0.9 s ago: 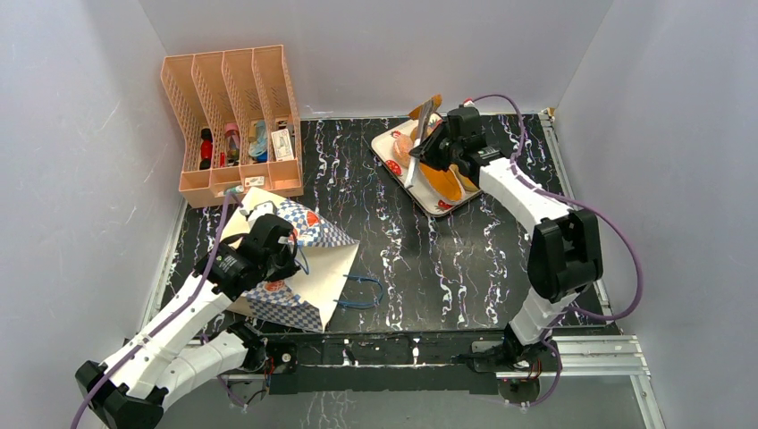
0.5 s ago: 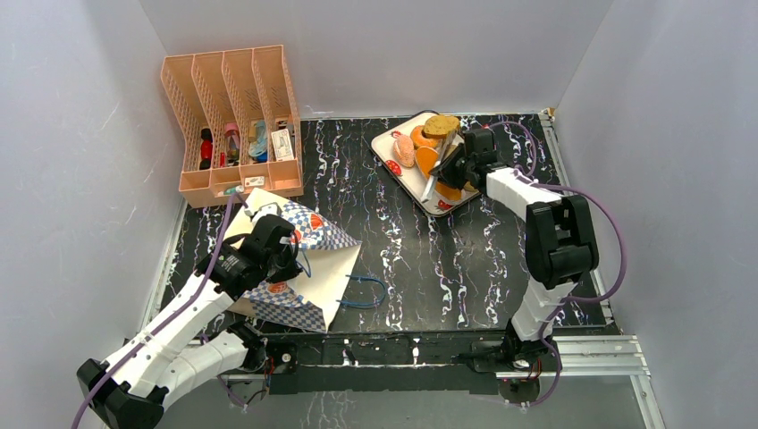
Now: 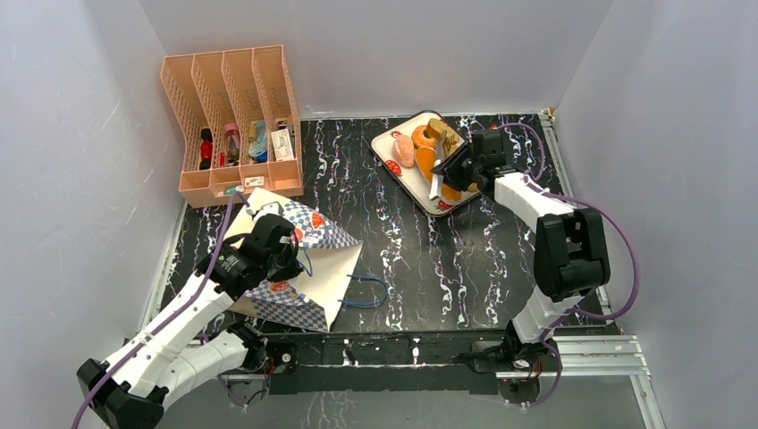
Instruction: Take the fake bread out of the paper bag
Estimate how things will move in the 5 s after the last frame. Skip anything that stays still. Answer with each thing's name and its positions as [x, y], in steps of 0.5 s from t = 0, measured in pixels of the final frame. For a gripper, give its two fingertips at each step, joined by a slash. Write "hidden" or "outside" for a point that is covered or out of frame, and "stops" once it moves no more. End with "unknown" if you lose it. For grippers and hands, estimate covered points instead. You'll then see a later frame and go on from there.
blue checkered paper bag: [294, 261] [296, 258] [309, 243] [323, 228] [322, 231] [326, 224] [331, 210] [337, 204] [344, 202] [353, 202] [356, 206]
metal tongs: [438, 166] [447, 165] hidden hidden [398, 220] [400, 227] stops
robot's left gripper: [299, 268]/[299, 268] [300, 265]/[300, 265] [301, 228]/[301, 228] [296, 221]/[296, 221] [296, 224]/[296, 224] [303, 218]/[303, 218] [301, 201]/[301, 201] [298, 198]/[298, 198] [316, 202]/[316, 202] [329, 212]/[329, 212] [327, 216]/[327, 216]
robot's right gripper: [434, 171]/[438, 175] [442, 171]/[446, 175] [405, 182]/[411, 183] [397, 206]/[402, 206] [392, 218]/[398, 218] [392, 224]/[402, 223] [392, 211]/[408, 210] [412, 173]/[428, 178] [419, 175]/[434, 180] stops

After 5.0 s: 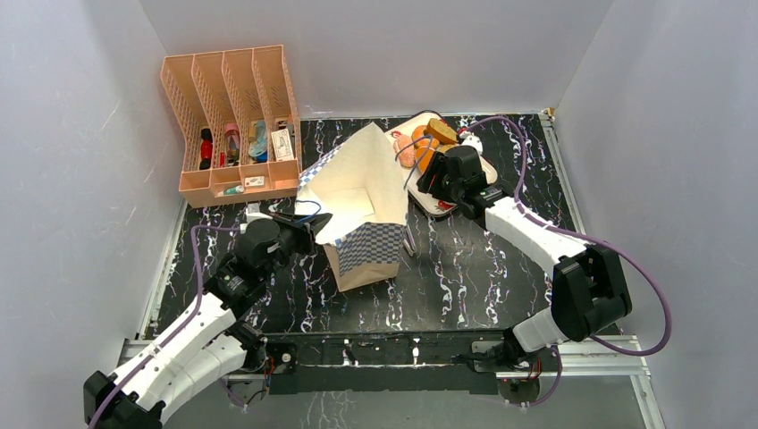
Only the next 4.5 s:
blue checkered paper bag: [356, 206] [354, 206] [351, 210] [341, 215] [348, 209] [358, 195] [359, 201] stops
robot's left gripper: [328, 214]/[328, 214] [330, 215]/[331, 206] [325, 201]/[330, 186] [323, 213]/[328, 201] [327, 204]/[328, 202] [332, 201]/[333, 199] stops
robot's right gripper: [420, 181]/[434, 186] [420, 181]/[434, 186] [420, 180]/[435, 184] [416, 178]/[431, 182] [424, 175]/[439, 180] [418, 188]/[433, 192] [411, 187]/[426, 190] [406, 184]/[422, 187] [395, 188]/[412, 190] [392, 186]/[395, 186]

